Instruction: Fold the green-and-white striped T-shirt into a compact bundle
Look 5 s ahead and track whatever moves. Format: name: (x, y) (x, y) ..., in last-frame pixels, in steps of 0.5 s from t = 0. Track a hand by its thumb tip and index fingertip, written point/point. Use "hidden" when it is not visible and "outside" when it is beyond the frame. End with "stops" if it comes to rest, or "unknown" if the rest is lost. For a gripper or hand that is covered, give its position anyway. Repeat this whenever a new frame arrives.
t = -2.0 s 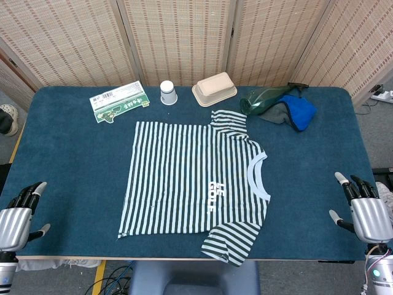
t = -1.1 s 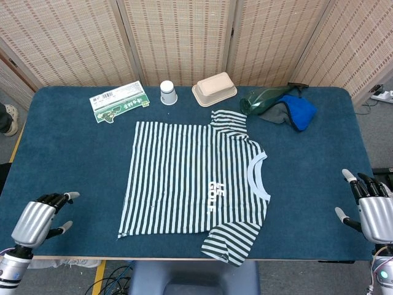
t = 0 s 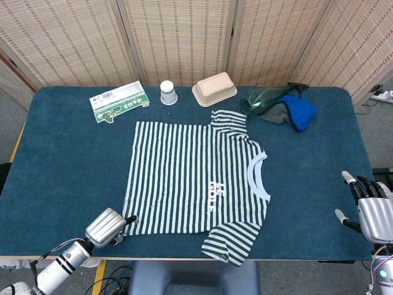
left robot hand: (122, 238)/(138, 221) (121, 238)/(138, 221) (127, 232)/(142, 216) (130, 224)/(139, 218) (131, 221)/(137, 219) (132, 221)/(137, 219) (131, 221)/(136, 218) (131, 222)/(135, 219) (131, 222)/(136, 220) (131, 224)/(135, 221) (123, 226)/(127, 222)
right robot hand: (336, 210)/(343, 172) (337, 211)/(344, 173) (340, 211)/(347, 173) (338, 211)/(345, 173) (328, 210)/(331, 175) (295, 218)/(289, 192) (269, 228)/(261, 213) (262, 228)/(254, 215) (258, 226)/(250, 216) (254, 222)/(249, 218) (256, 227)/(252, 222)

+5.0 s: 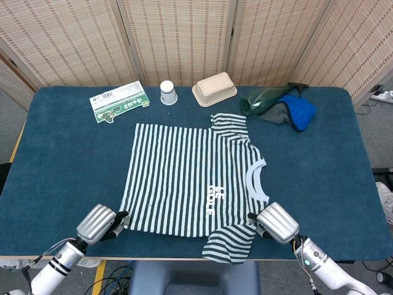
green-and-white striped T-shirt: (194, 186) (192, 196) (188, 208) (186, 220) (186, 221) (188, 211) (189, 204) (190, 200) (190, 197) stops
left robot hand: (123, 226)/(127, 222) (109, 241)/(113, 238) (100, 258)/(103, 255) (95, 272)/(99, 269) (95, 269)/(99, 265) (108, 237)/(111, 234) (121, 207)/(124, 204) (122, 192)/(125, 188) (121, 181)/(124, 178) (121, 175)/(125, 171) (122, 172)/(125, 168)
right robot hand: (256, 227)/(252, 222) (260, 240)/(255, 235) (265, 257)/(259, 251) (267, 270)/(261, 264) (267, 269)/(262, 262) (263, 245)/(258, 238) (256, 218)/(251, 212) (253, 205)/(249, 198) (252, 196)/(248, 188) (250, 191)/(246, 184) (249, 190)/(246, 183)

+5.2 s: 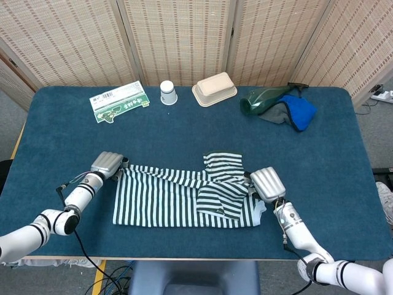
left robot hand: (122, 171)/(125, 167) (121, 171)/(128, 158) (119, 171)/(126, 143) (113, 173)/(118, 139) (105, 178)/(109, 142) (102, 182)/(106, 146) (101, 183)/(104, 147) (100, 183)/(102, 147) (99, 183)/(101, 148) (97, 186)/(100, 150) (95, 190)/(98, 154)
right robot hand: (249, 190)/(246, 183) (252, 189)/(245, 169) (255, 185)/(248, 153) (254, 195)/(248, 169) (249, 214)/(242, 202) (243, 223)/(237, 212) (240, 221)/(235, 213) (239, 216)/(236, 211) (240, 195)/(238, 189) (242, 169)/(240, 163) (240, 152)/(236, 141)

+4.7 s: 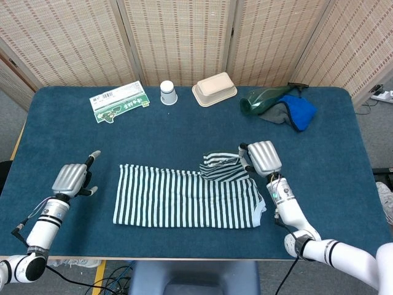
left robot hand: (96, 188)/(99, 152) (94, 191)/(97, 155) (94, 194)/(97, 158) (93, 197)/(96, 162) (92, 200)/(95, 165) stops
right robot hand: (243, 160)/(241, 155) (238, 147)/(234, 132) (233, 151)/(227, 133) (230, 157)/(223, 140) (231, 161)/(225, 145) (235, 162)/(229, 148) (235, 162)/(230, 151) (232, 160)/(227, 152) (235, 169)/(231, 162) (233, 183)/(228, 176) (233, 197)/(227, 190)

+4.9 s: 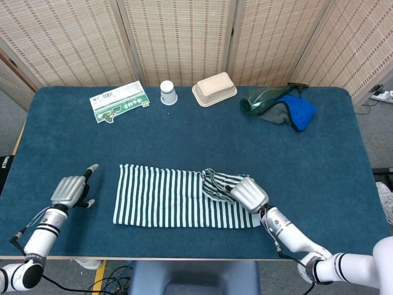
left robot hand: (94, 200)/(98, 165) (94, 200)/(98, 165) (93, 200)/(97, 165) (92, 202)/(96, 166) (91, 200)/(96, 165) (92, 196)/(102, 169) (102, 192)/(115, 175) (112, 192)/(126, 178) (117, 193)/(132, 180) (120, 193)/(132, 183) (123, 193)/(131, 186)
right robot hand: (233, 197)/(227, 190) (234, 199)/(228, 192) (231, 186)/(219, 170) (216, 192)/(208, 179) (212, 193)/(203, 181) (231, 191)/(219, 176) (253, 191)/(241, 173) (260, 191)/(249, 172) (263, 192)/(252, 174) stops

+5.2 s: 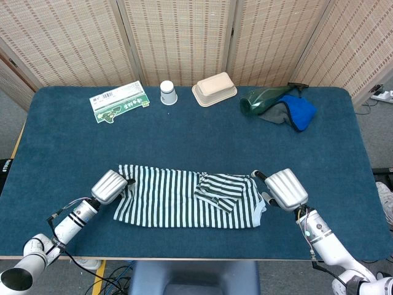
green-and-white striped T-shirt: (188, 199) (186, 198) (157, 195) (146, 195) (157, 195) (170, 196) (178, 196) stops
left robot hand: (125, 193)/(131, 187) (115, 189)/(122, 185) (85, 187)/(91, 182) (83, 186)/(89, 181) (118, 187)/(123, 182) (157, 186)/(162, 182) (188, 190)/(192, 186) (198, 190)/(202, 185) (205, 195)/(211, 185) (210, 196)/(227, 169) (197, 191)/(215, 158)
right robot hand: (263, 194)/(252, 175) (262, 195)/(251, 176) (259, 195)/(249, 176) (262, 195)/(252, 176) (271, 194)/(261, 174) (279, 192)/(271, 171) (284, 192)/(277, 171) (288, 191)/(281, 170) (290, 191)/(283, 170) stops

